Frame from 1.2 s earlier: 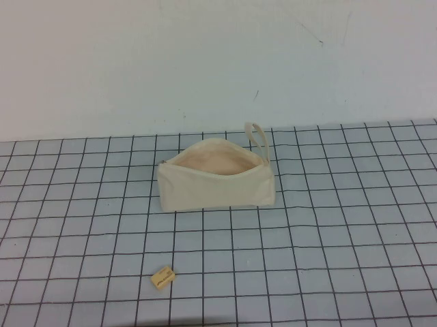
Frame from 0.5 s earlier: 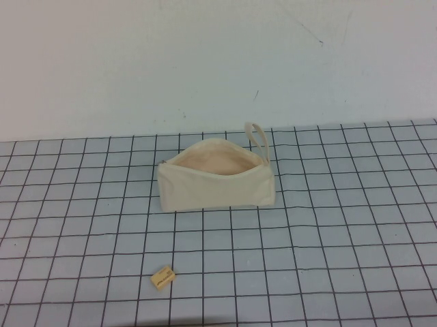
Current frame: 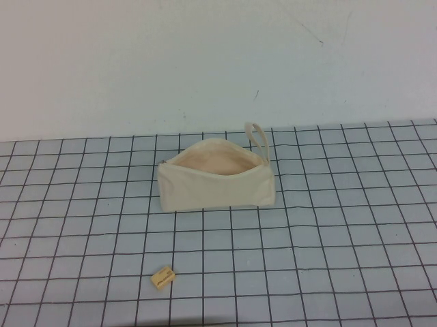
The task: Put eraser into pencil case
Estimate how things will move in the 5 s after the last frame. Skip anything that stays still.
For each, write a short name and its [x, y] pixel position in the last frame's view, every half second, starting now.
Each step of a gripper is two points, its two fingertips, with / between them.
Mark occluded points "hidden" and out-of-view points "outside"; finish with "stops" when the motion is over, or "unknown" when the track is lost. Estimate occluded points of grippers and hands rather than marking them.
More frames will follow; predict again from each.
robot's left gripper: outside outside outside outside [90, 229]/[90, 229] [134, 281]/[135, 281] [152, 256]/[175, 270] [155, 277]/[165, 284] [164, 228]/[174, 234] [195, 123]/[218, 137] [183, 44]/[185, 45]

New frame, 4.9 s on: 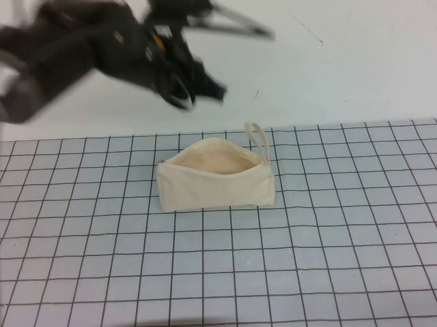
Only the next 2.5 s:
robot's left gripper: [196, 84]/[200, 86] outside [59, 223]/[59, 223] [25, 271]/[25, 271] outside outside

